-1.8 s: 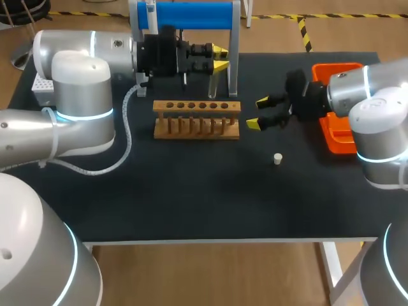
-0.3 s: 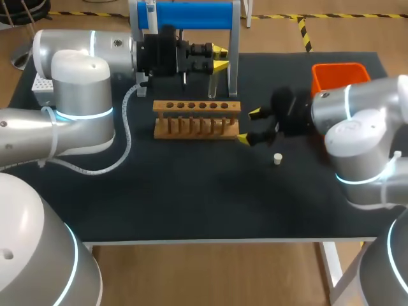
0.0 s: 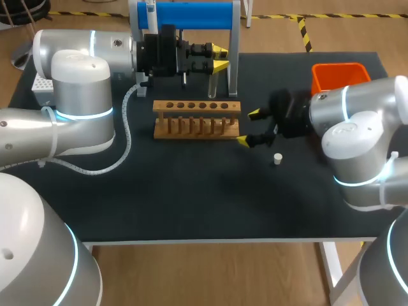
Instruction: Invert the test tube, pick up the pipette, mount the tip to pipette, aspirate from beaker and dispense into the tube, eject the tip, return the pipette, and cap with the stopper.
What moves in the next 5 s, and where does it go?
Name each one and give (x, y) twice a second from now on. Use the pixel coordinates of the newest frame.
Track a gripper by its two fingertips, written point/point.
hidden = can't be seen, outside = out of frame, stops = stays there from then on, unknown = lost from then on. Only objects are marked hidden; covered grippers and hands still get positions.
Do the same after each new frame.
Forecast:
clear glass test tube: (215, 75) (215, 75) (215, 75) (214, 72) (214, 68) (208, 70) (203, 72) (202, 76) (202, 80) stops
robot's left gripper: (228, 54)/(229, 61) (228, 54)/(229, 61) (228, 54)/(229, 61) (225, 53)/(226, 59) (226, 40)/(228, 46) (217, 44)/(219, 48) (212, 46)/(214, 50) (211, 49)/(213, 53) (212, 55)/(214, 59) (213, 57)/(215, 62) (212, 61)/(214, 65)

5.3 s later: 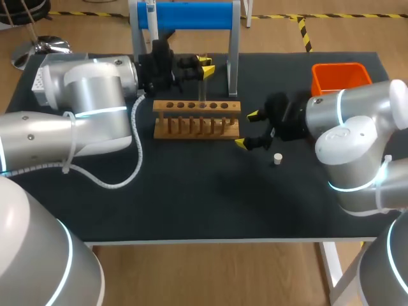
clear glass test tube: (203, 84) (202, 86) (201, 89) (201, 92) (201, 95) stops
robot's left gripper: (212, 62)/(214, 67) (212, 65)/(214, 70) (211, 67)/(213, 72) (210, 71)/(213, 76) (209, 75)/(212, 79) (210, 78)/(213, 82) (208, 74)/(216, 87) (194, 56)/(204, 78) (162, 55)/(175, 77) (148, 56)/(162, 77) (83, 64)/(104, 79)

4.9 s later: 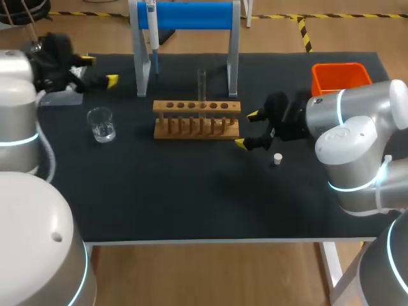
robot's left gripper: (96, 61)/(116, 76) (56, 68)/(80, 81) (56, 68)/(80, 80) (38, 67)/(65, 79) (20, 73)/(50, 83) (20, 72)/(50, 82) (21, 73)/(50, 82) (29, 70)/(58, 77) (40, 70)/(69, 74) (44, 69)/(72, 73) (48, 67)/(71, 70)

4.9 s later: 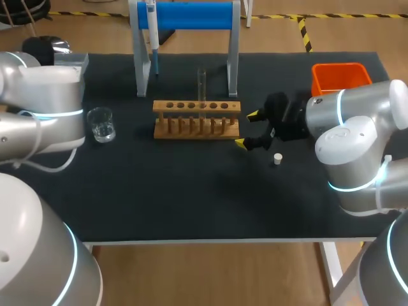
robot's left gripper: (48, 67)/(71, 70) (48, 67)/(71, 70) (56, 67)/(68, 68) (55, 66)/(66, 67) (54, 67)/(65, 68) (54, 67)/(64, 68) (55, 67)/(64, 68) (56, 68)/(63, 68) stops

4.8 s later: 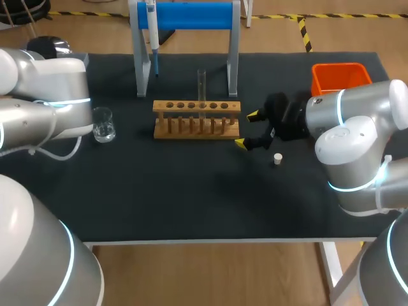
robot's left gripper: (57, 70)/(63, 70) (59, 70)/(62, 70) (60, 70)/(62, 70) (59, 66)/(61, 67) (57, 62)/(59, 62) (55, 57)/(57, 57) (53, 52)/(55, 53) (60, 36)/(63, 36) (72, 33)/(75, 35) (64, 34)/(66, 35) (70, 35)/(71, 36)

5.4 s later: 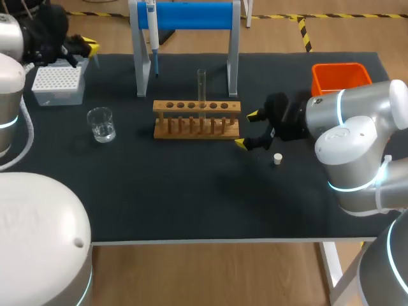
translucent blue pipette tip: (96, 56) (99, 61) (126, 67) (153, 73) (187, 85) (207, 86) stops
robot's left gripper: (95, 44)/(97, 46) (101, 50)/(102, 52) (105, 53)/(106, 55) (153, 62)/(154, 64) (192, 71)/(192, 74) (212, 72)/(213, 75) stops
robot's right gripper: (235, 142)/(246, 120) (235, 142)/(246, 120) (235, 142)/(246, 120) (235, 142)/(246, 120) (235, 142)/(246, 120) (235, 142)/(246, 120) (235, 142)/(246, 120) (235, 143)/(246, 121) (245, 148)/(254, 123) (254, 143)/(257, 114) (264, 138)/(261, 108)

